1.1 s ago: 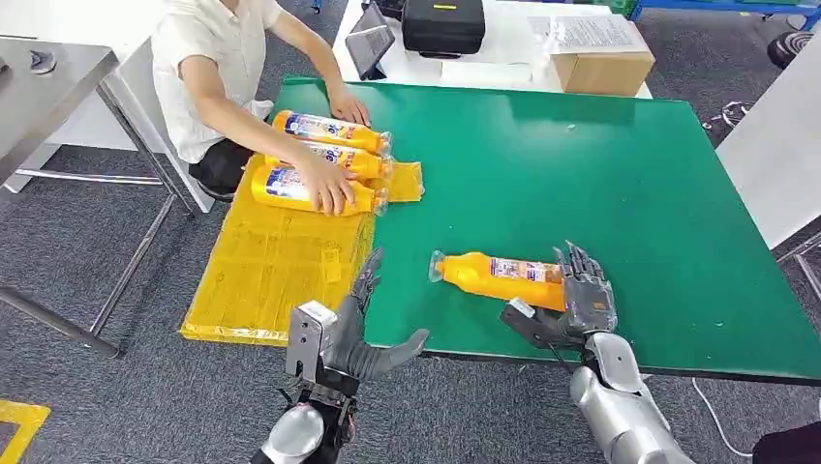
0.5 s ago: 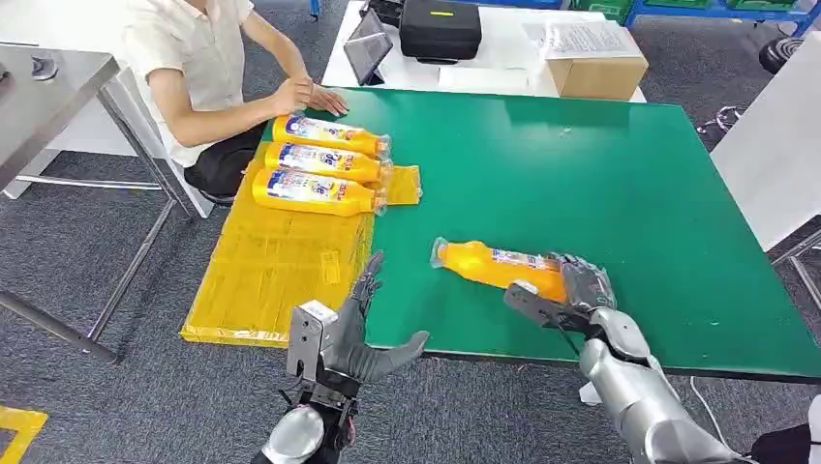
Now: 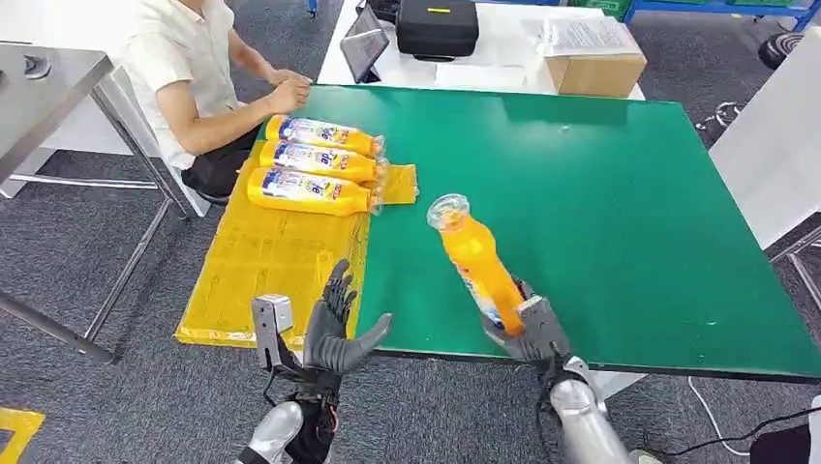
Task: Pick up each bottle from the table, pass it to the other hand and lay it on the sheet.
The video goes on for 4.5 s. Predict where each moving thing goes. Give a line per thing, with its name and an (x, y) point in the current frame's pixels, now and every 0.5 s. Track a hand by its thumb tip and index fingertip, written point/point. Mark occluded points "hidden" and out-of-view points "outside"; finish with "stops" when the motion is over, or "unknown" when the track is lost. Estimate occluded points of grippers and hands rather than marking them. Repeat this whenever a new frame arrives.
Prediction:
orange juice bottle: (480, 267) (437, 269) (380, 300) (369, 301) (357, 291) (295, 251) (293, 229) (319, 265) (332, 272) (343, 265)
left robot hand: (389, 317)/(345, 261) (392, 335)/(347, 279) (398, 331)/(345, 275) (389, 316)/(346, 251) (375, 298)/(324, 260) (310, 243)/(257, 227) (312, 244)/(295, 194) (336, 281)/(363, 244) (350, 285)/(372, 233) (381, 326)/(412, 250)
right robot hand: (485, 319)/(511, 277) (437, 326)/(469, 280) (395, 359)/(414, 304) (389, 355)/(404, 300) (382, 354)/(399, 289) (360, 351)/(405, 264) (362, 344)/(427, 253) (373, 329)/(440, 238) stops

